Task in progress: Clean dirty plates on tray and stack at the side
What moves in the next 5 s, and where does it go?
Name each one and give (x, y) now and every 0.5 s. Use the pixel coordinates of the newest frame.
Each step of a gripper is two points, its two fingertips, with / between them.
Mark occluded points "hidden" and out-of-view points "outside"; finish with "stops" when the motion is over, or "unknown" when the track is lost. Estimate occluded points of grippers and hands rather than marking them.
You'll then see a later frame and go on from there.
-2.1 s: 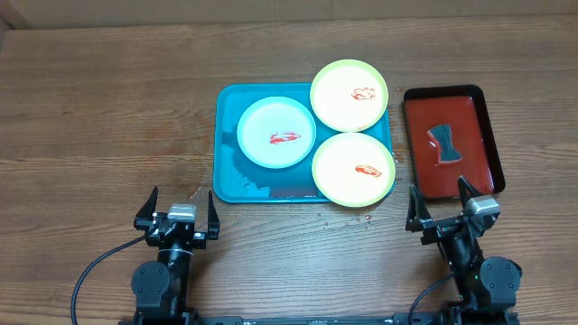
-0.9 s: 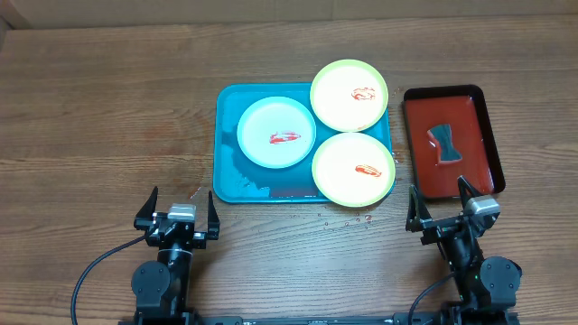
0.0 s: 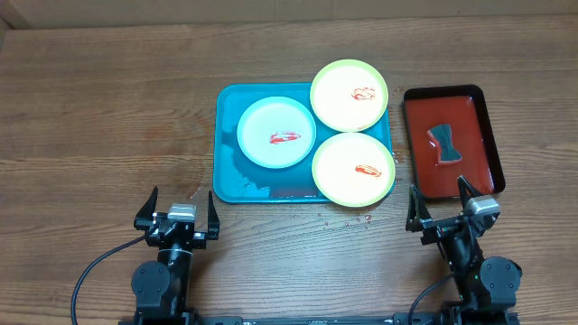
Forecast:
robot's left gripper: (159, 189)/(209, 193) (159, 189)/(209, 193) (159, 189)/(209, 193) (158, 189)/(208, 193) (164, 189)/(213, 194) (153, 166)/(208, 174) (161, 135)/(212, 139) (196, 138)/(237, 135) (220, 139)/(243, 135) (234, 137)/(252, 135) (232, 138)/(249, 133)
robot's right gripper: (411, 188)/(457, 179) (411, 188)/(457, 178) (412, 187)/(459, 178) (410, 188)/(456, 179) (404, 192)/(448, 179) (427, 182)/(480, 167) (429, 146)/(481, 142) (408, 140)/(451, 144) stops

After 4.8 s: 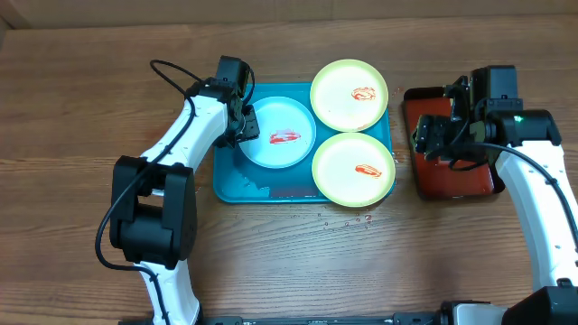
red and green sponge: hidden hidden hidden (444, 144) (445, 144) (445, 142) (445, 139) (443, 134) (437, 119) (401, 107) (300, 94)
robot's left gripper: (232, 138)/(249, 133) (235, 134)/(247, 131) (241, 136)/(243, 136) (243, 134)/(243, 134) (243, 134)/(243, 134) (243, 134)/(243, 134) (243, 133)/(244, 133) (244, 133)/(244, 133) (244, 136)/(244, 136) (240, 140)/(240, 139) (240, 140)/(240, 140)
robot's right gripper: (412, 142)/(447, 146) (411, 143)/(448, 147) (410, 142)/(448, 147) (429, 137)/(464, 142) (436, 154)/(464, 152) (440, 147)/(459, 145) (443, 152)/(443, 152) (450, 125)/(450, 125) (440, 115)/(440, 115) (400, 113)/(400, 113) (307, 99)/(307, 99)

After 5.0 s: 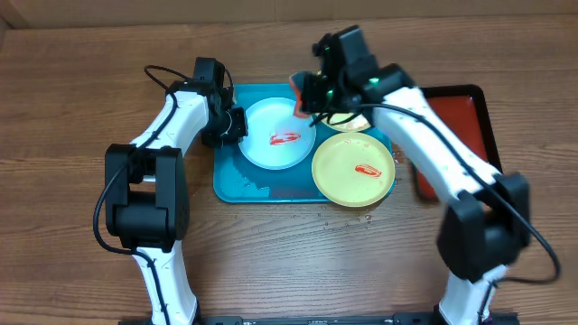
red and green sponge: (300, 94) (301, 118) (290, 137) (275, 141) (295, 125) (278, 123) (289, 140) (282, 132) (272, 133) (270, 148) (267, 149)
robot's right gripper: (307, 99)/(307, 99) (306, 126)/(306, 126) (290, 135)/(290, 135) (277, 150)/(277, 150) (307, 127)/(307, 127) (276, 123)/(276, 123) (285, 153)/(285, 153) (295, 125)/(295, 125) (263, 155)/(263, 155) (304, 134)/(304, 134) (280, 124)/(280, 124)

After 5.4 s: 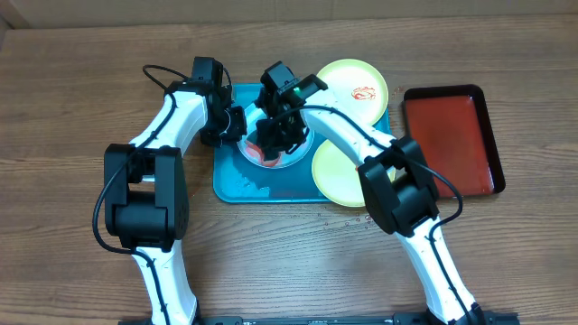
light blue plate: (275, 133) (268, 131) (249, 125) (244, 102) (242, 84) (240, 84) (240, 84) (265, 107) (252, 116) (193, 113) (164, 138)
red and green sponge: (264, 150) (322, 88) (374, 60) (384, 57) (384, 57) (384, 58) stops
robot's left gripper: (239, 138)/(239, 138) (233, 132)/(233, 132) (205, 121)/(205, 121) (218, 103)/(218, 103) (226, 84)/(226, 84) (224, 83)/(224, 83) (224, 83)/(224, 83) (251, 99)/(251, 99) (220, 110)/(220, 110) (120, 132)/(120, 132) (117, 167)/(117, 167)
robot's right gripper: (268, 151)/(268, 151) (329, 88)/(329, 88) (384, 63)/(384, 63) (387, 63)/(387, 63) (388, 64)/(388, 64) (388, 65)/(388, 65) stops

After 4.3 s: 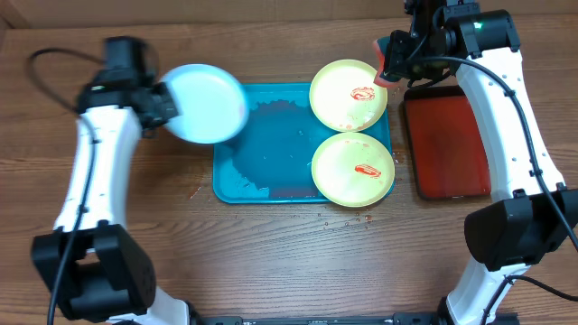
light blue plate: (204, 103) (176, 128) (153, 148) stops
yellow plate: (353, 169) (353, 169) (353, 169) (353, 169) (353, 169) (353, 169) (353, 169) (353, 169) (329, 162) (305, 155) (286, 150)
red and green sponge: (385, 62) (385, 62) (385, 62) (385, 62) (385, 62) (385, 62) (385, 62) (385, 62) (361, 74) (338, 85) (314, 100)
robot's left gripper: (158, 114)/(158, 114) (108, 156)/(108, 156) (121, 182)/(131, 173) (97, 164)/(123, 144) (174, 111)/(206, 99) (281, 129)/(318, 129) (307, 159)/(329, 161) (313, 168)/(320, 169) (313, 169)/(313, 169) (248, 138)/(248, 138) (248, 158)/(249, 158)
robot's right gripper: (388, 68)/(388, 68) (388, 68)/(388, 68) (388, 69)/(388, 69) (388, 69)/(388, 69) (388, 69)/(388, 69) (388, 69)/(388, 69) (388, 69)/(388, 69) (388, 69)/(388, 69) (388, 69)/(388, 69) (368, 73)/(368, 73) (310, 104)/(310, 104)

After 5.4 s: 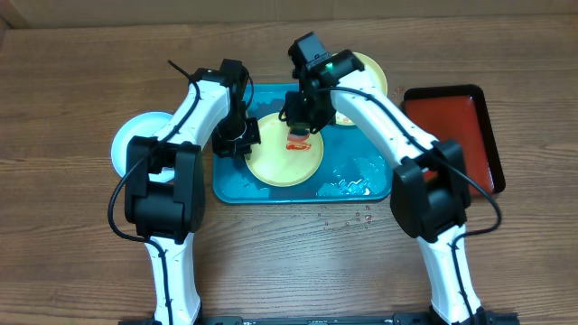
yellow plate: (284, 149) (279, 145) (275, 144) (273, 145) (272, 145) (271, 144) (275, 143) stops
red and green sponge: (297, 125) (303, 135) (290, 136) (294, 141) (288, 144) (264, 143) (290, 141) (289, 145) (270, 152) (274, 155) (294, 140)
robot's right gripper: (298, 128)/(298, 128) (305, 139)/(305, 139) (286, 140)/(286, 140) (284, 166)/(284, 166) (297, 136)/(297, 136) (262, 149)/(262, 149) (291, 154)/(292, 154) (300, 125)/(300, 125) (264, 150)/(265, 150) (277, 165)/(278, 165) (309, 139)/(309, 139)

